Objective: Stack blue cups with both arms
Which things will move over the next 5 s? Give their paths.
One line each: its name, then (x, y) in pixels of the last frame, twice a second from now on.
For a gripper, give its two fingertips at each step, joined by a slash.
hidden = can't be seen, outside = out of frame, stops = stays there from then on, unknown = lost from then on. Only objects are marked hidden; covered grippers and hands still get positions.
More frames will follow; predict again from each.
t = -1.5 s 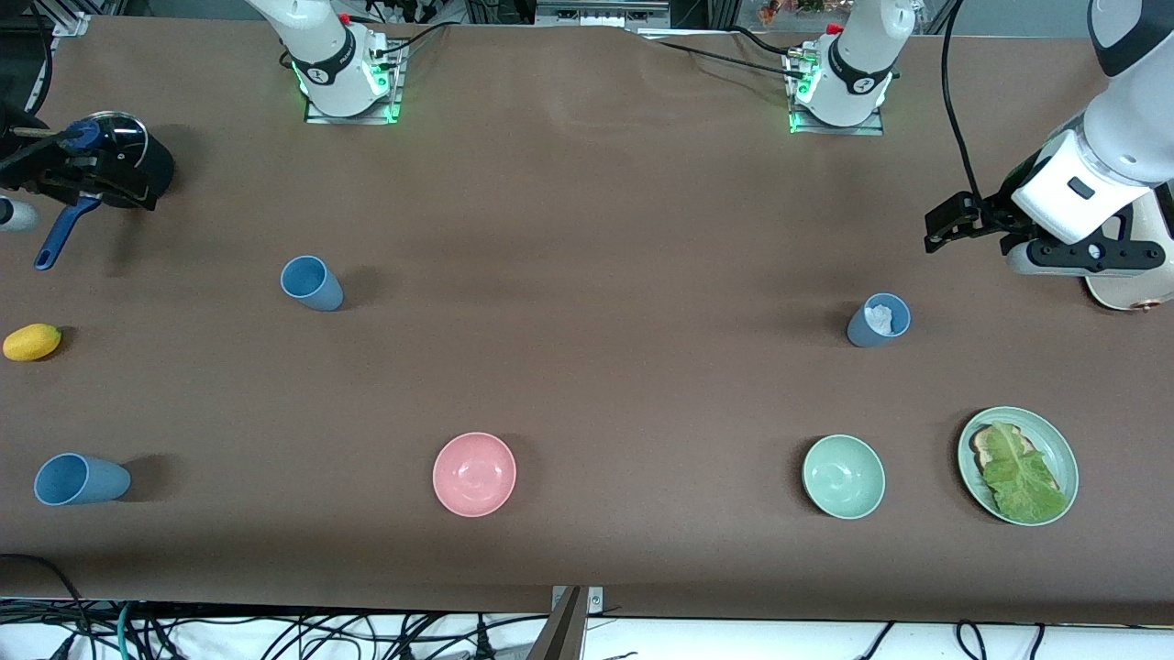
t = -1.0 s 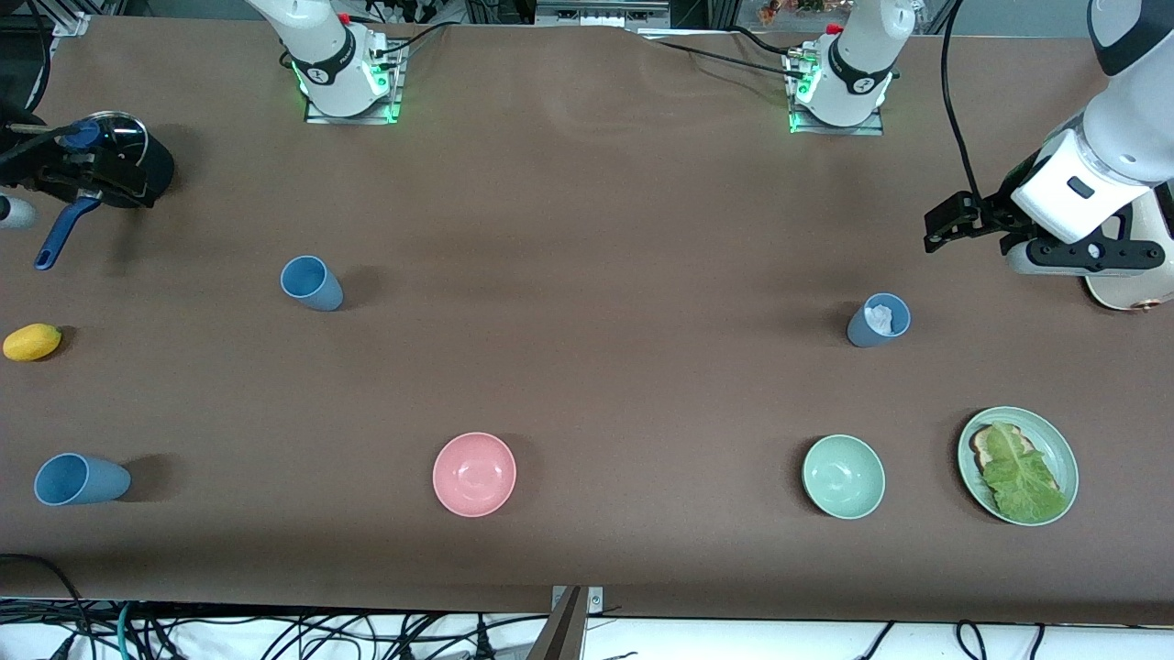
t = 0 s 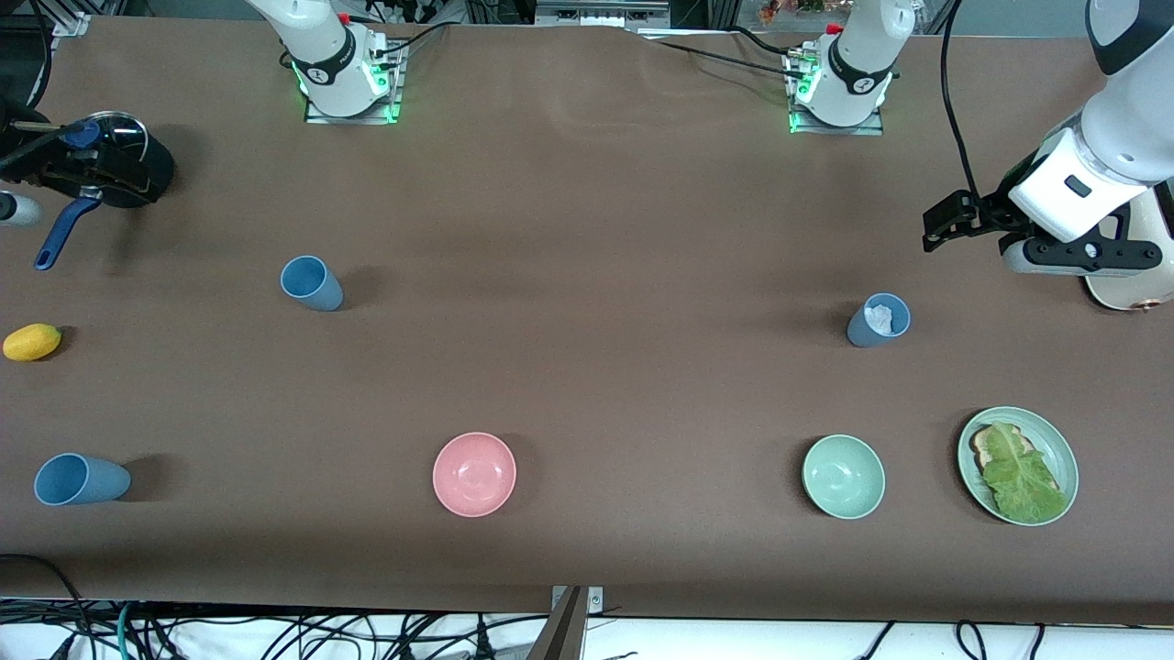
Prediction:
blue cup with white paper inside: (879, 321) (879, 321) (879, 321) (879, 321) (879, 321) (878, 320) (877, 320) (876, 317) (856, 324) (723, 304) (648, 288)
robot's left gripper: (928, 244)/(998, 247) (928, 243)/(998, 248) (924, 246)/(994, 251) (935, 258)/(1002, 260) (926, 317)/(985, 320) (900, 316)/(953, 322) (885, 312)/(921, 318) (898, 319)/(899, 319) (886, 331)/(886, 331) (732, 300)/(733, 300) (669, 287)/(669, 287)
robot's right gripper: (82, 191)/(153, 196) (83, 190)/(154, 194) (83, 190)/(154, 194) (84, 190)/(155, 194) (84, 189)/(155, 194) (85, 190)/(156, 194) (87, 190)/(158, 194) (92, 192)/(162, 195) (108, 196)/(178, 198) stops

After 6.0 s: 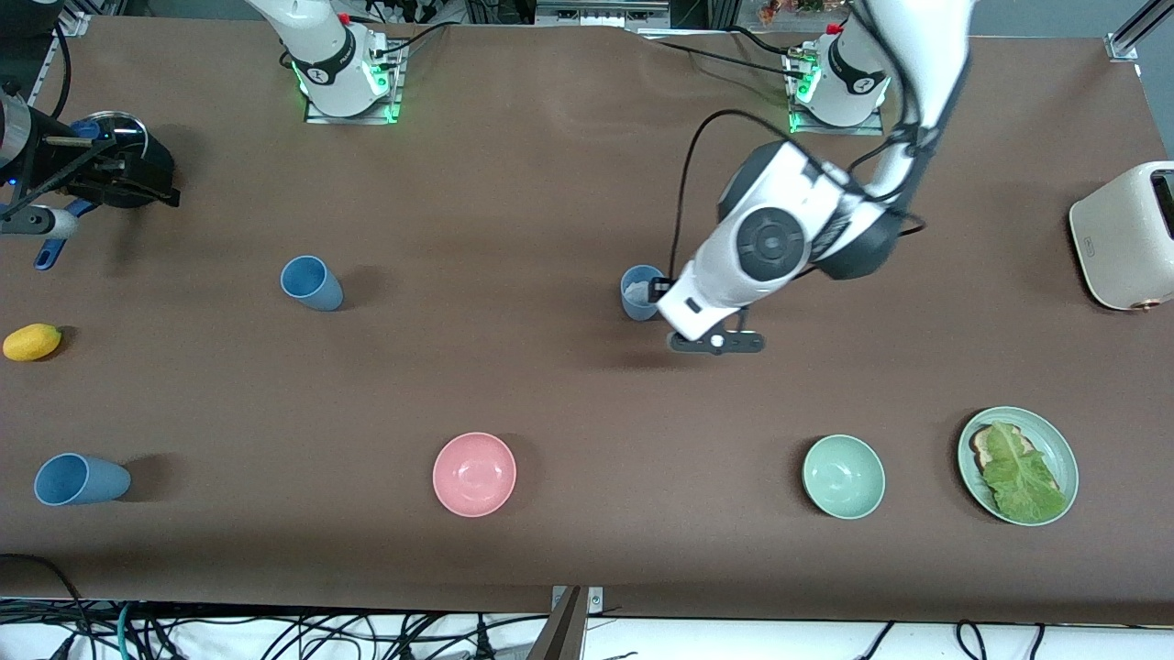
empty blue cup: (310, 282) (310, 282) (310, 282) (310, 282) (310, 282) (310, 282) (309, 282) (305, 280) (311, 283) (415, 287) (544, 275)
robot's left gripper: (666, 297)/(711, 299) (817, 307)/(881, 304) (994, 304)/(1065, 306) (1022, 267)/(1093, 267) (1015, 265)/(1087, 266) (1014, 265)/(1086, 266) (989, 263)/(1061, 268) stops
robot's right gripper: (104, 198)/(174, 200) (117, 206)/(185, 208) (187, 250)/(245, 252) (234, 247)/(285, 248) (246, 251)/(295, 253) (245, 266)/(292, 268) (261, 275)/(290, 277) (274, 278)/(278, 278) (261, 279)/(266, 280) (384, 283)/(389, 285) (525, 268)/(530, 270)

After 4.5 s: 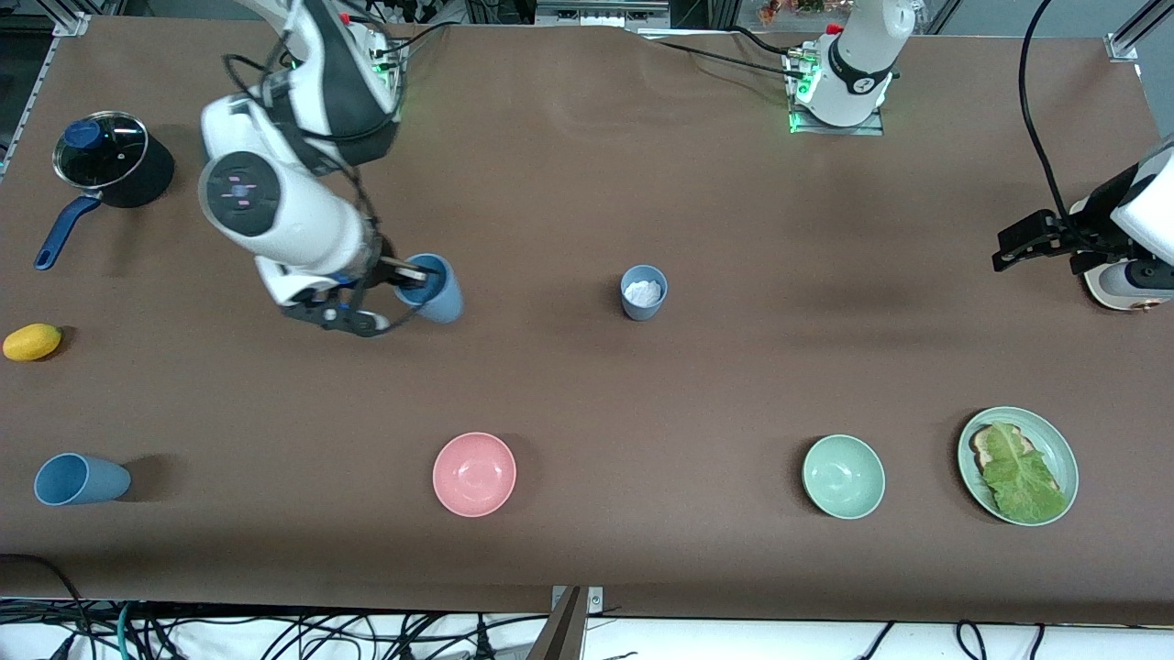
empty blue cup: (429, 288) (555, 274) (630, 262) (647, 267) (648, 265) (649, 262) (649, 262) (647, 262) (644, 266) (647, 272) (649, 279)
robot's right gripper: (399, 283)/(404, 284) (536, 265)/(541, 267) (613, 245)/(617, 248) (626, 250)/(630, 252) (624, 250)/(628, 253) (625, 247)/(630, 250) (625, 247)/(630, 250) (622, 248)/(627, 250) (620, 249)/(624, 252) (618, 249)/(628, 255) (599, 248)/(638, 275)

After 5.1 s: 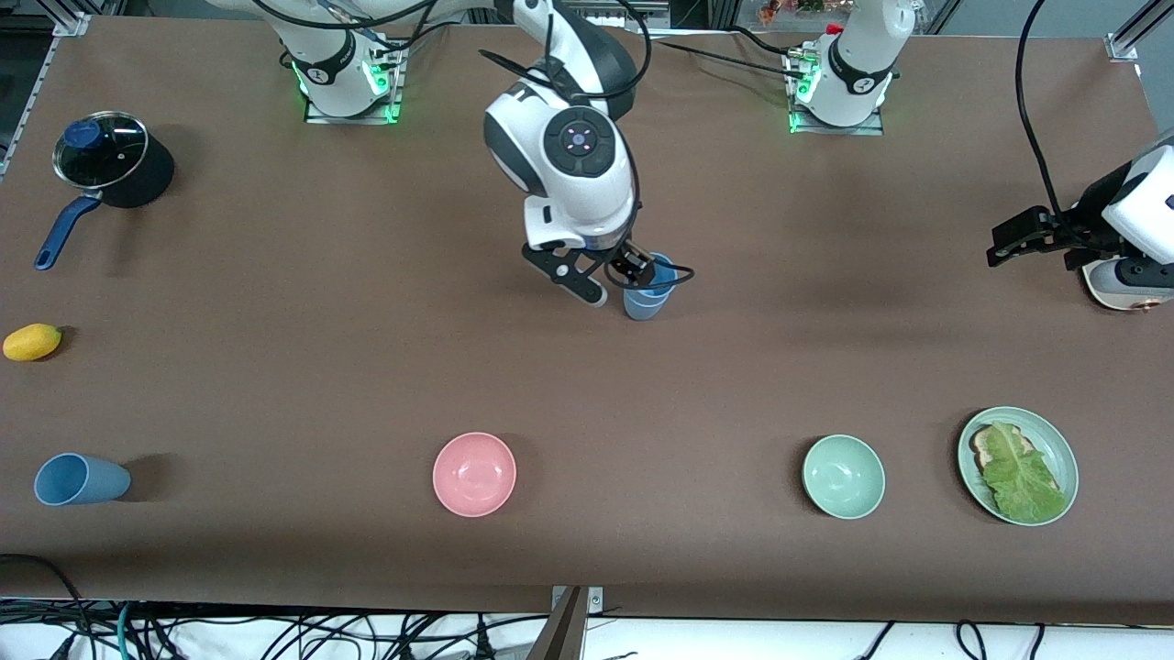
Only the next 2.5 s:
robot's right gripper: (587, 253)/(630, 282) (478, 296)/(531, 321) (329, 308)/(393, 324) (208, 280)/(272, 288) (110, 199)/(177, 204) (113, 169)/(184, 171)

